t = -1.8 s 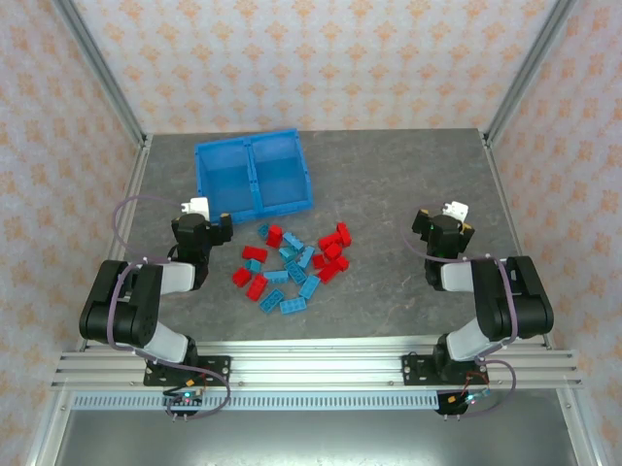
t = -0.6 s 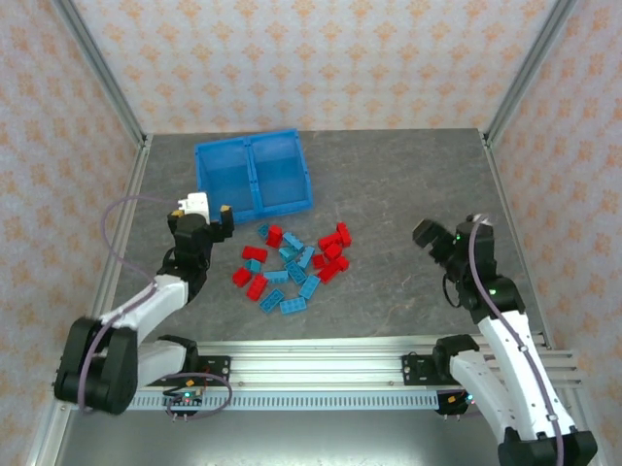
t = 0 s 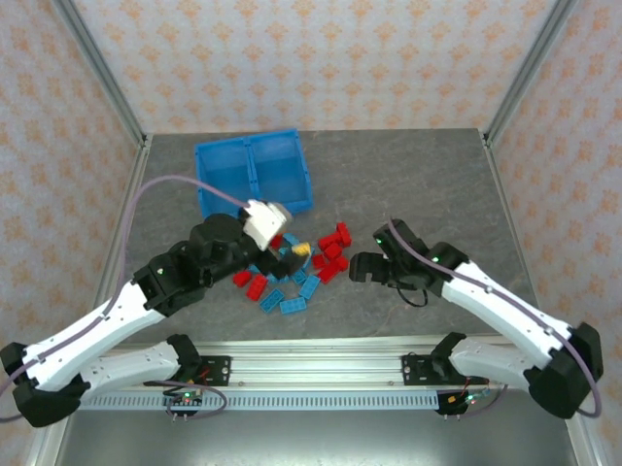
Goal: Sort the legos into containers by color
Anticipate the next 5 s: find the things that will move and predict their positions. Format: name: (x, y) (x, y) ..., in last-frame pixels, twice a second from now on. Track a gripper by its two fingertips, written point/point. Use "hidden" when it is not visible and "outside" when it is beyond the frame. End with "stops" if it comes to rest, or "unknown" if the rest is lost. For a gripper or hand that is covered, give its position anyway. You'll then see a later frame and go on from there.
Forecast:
small red lego brick: (341, 263) hidden hidden hidden hidden hidden (276, 197) (276, 197) hidden hidden hidden
robot's left gripper: (276, 213)/(306, 243) (276, 263)/(281, 304) (275, 262)/(280, 304) (275, 263)/(280, 304) (262, 249)/(274, 289) (237, 227)/(261, 260) (232, 221)/(258, 253) (236, 226)/(260, 258) (261, 209)/(291, 234) (259, 230)/(285, 242) (265, 229)/(286, 238)
robot's right gripper: (357, 270)/(392, 275) (336, 263)/(362, 264) (340, 258)/(352, 259) (360, 262)/(367, 263) (328, 220)/(334, 220) (274, 165)/(280, 165) (270, 183)/(284, 182) (307, 191)/(330, 190) (354, 274)/(386, 275) (360, 285)/(390, 287) (363, 285)/(393, 289)

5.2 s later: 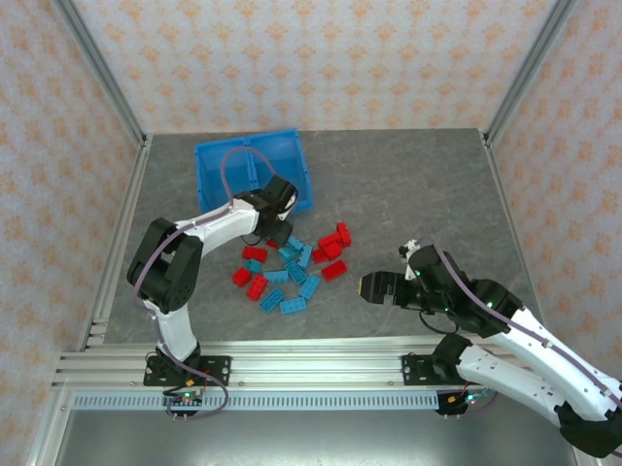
robot's left gripper: (268, 228)/(282, 235) (269, 217)/(279, 221) (272, 141)/(282, 144) (268, 170)/(288, 175) (260, 167)/(288, 183) (240, 270)/(257, 312) (254, 277)/(267, 316) (252, 273)/(267, 310) (249, 271)/(265, 309) stops
robot's right gripper: (363, 286)/(394, 289) (363, 280)/(393, 284) (365, 269)/(394, 275) (370, 267)/(399, 273) (356, 267)/(388, 272) (311, 286)/(345, 287) (301, 292)/(332, 293) (314, 293)/(333, 292) (309, 271)/(324, 270) (302, 275)/(318, 270) (304, 275)/(320, 270)

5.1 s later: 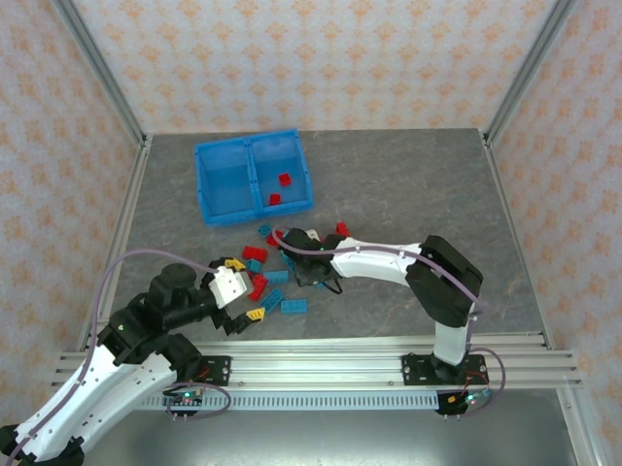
long blue lego brick: hidden (306, 282) (307, 284) (307, 286) (302, 291) (297, 295) stops
robot's left gripper: (246, 270)/(263, 307) (246, 270)/(263, 307) (246, 270)/(263, 307) (246, 270)/(263, 307) (246, 270)/(263, 307) (246, 270)/(263, 308) (153, 245)/(198, 251) (133, 249)/(180, 245) (146, 246)/(191, 245) (220, 258)/(250, 257) (241, 279)/(263, 280)
robot's right gripper: (305, 274)/(320, 270) (311, 284)/(328, 279) (321, 282)/(336, 278) (314, 271)/(328, 268) (313, 274)/(331, 270) (313, 257)/(322, 256) (230, 184)/(239, 183) (214, 197)/(231, 194) (224, 187)/(247, 182) (324, 280)/(351, 268) (323, 287)/(352, 279)

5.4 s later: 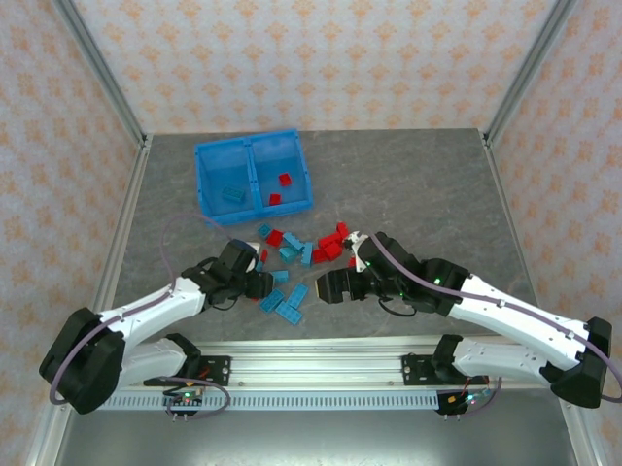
long red lego brick: (354, 265) (354, 265) (354, 265) (354, 265) hidden hidden hidden hidden (276, 189) stops
long red lego brick: (257, 288) hidden hidden hidden (280, 187) (280, 187) (280, 187) (280, 187) (277, 188) (272, 189) (271, 189)
robot's left gripper: (251, 280)/(268, 283) (260, 263)/(271, 264) (275, 157)/(287, 157) (275, 169)/(293, 169) (300, 192)/(331, 222) (316, 283)/(310, 326) (291, 273)/(289, 315) (277, 258)/(283, 299) (248, 230)/(268, 265) (236, 221)/(259, 254) (249, 227)/(269, 263)
robot's right gripper: (320, 285)/(349, 278) (326, 277)/(355, 273) (334, 267)/(363, 265) (340, 266)/(370, 264) (363, 253)/(398, 260) (342, 263)/(375, 270) (353, 260)/(360, 261) (311, 212)/(319, 211) (272, 171)/(278, 171) (263, 180)/(281, 180) (337, 215)/(368, 216)

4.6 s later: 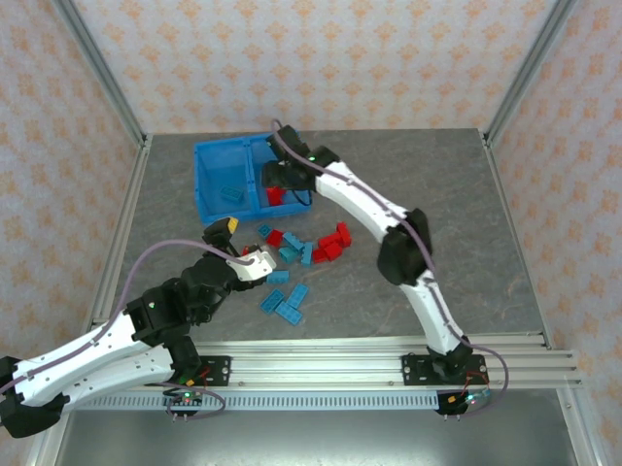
long red lego brick: (343, 234) hidden hidden hidden (345, 225) (315, 200) (267, 182) (273, 182) stops
robot's left gripper: (237, 222)/(260, 255) (252, 229)/(272, 266) (256, 233)/(273, 270) (256, 233)/(273, 270) (256, 233)/(273, 270) (245, 229)/(269, 266) (214, 211)/(250, 239) (216, 210)/(250, 238) (227, 213)/(257, 245) (279, 252)/(283, 293) (280, 255)/(283, 297)
robot's right gripper: (268, 178)/(287, 179) (338, 225)/(368, 224) (344, 240)/(360, 238) (333, 234)/(349, 232) (338, 236)/(347, 235) (317, 213)/(327, 212) (270, 165)/(279, 164) (264, 165)/(281, 164) (299, 206)/(327, 202) (322, 270)/(352, 261) (327, 264)/(339, 260)

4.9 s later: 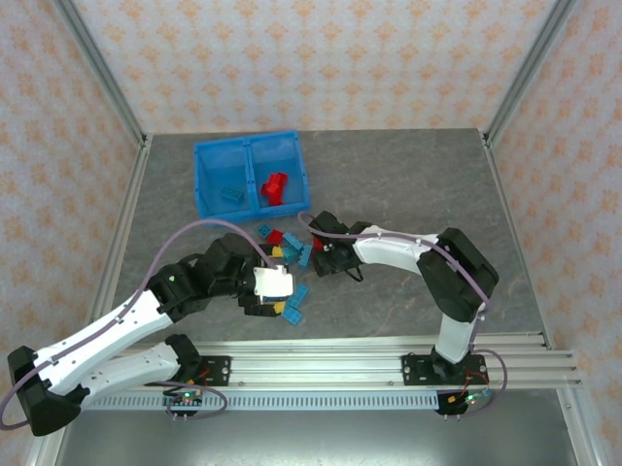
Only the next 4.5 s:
small red lego brick: hidden hidden (235, 272) (235, 272) (235, 272) (235, 272) (236, 273) (238, 271) (245, 206) hidden
robot's left gripper: (282, 257)/(284, 299) (250, 227)/(268, 265) (200, 205)/(236, 231) (200, 205)/(237, 230) (212, 206)/(245, 232) (226, 208)/(264, 222) (218, 265)/(246, 272) (232, 269)/(243, 272) (236, 229)/(246, 230) (263, 149)/(272, 150)
robot's right gripper: (323, 266)/(339, 261) (309, 248)/(319, 245) (267, 173)/(278, 172) (262, 172)/(275, 170) (277, 161)/(304, 158) (333, 270)/(362, 262) (337, 296)/(361, 290) (338, 292)/(362, 289) (338, 282)/(365, 282) (334, 275)/(362, 274)

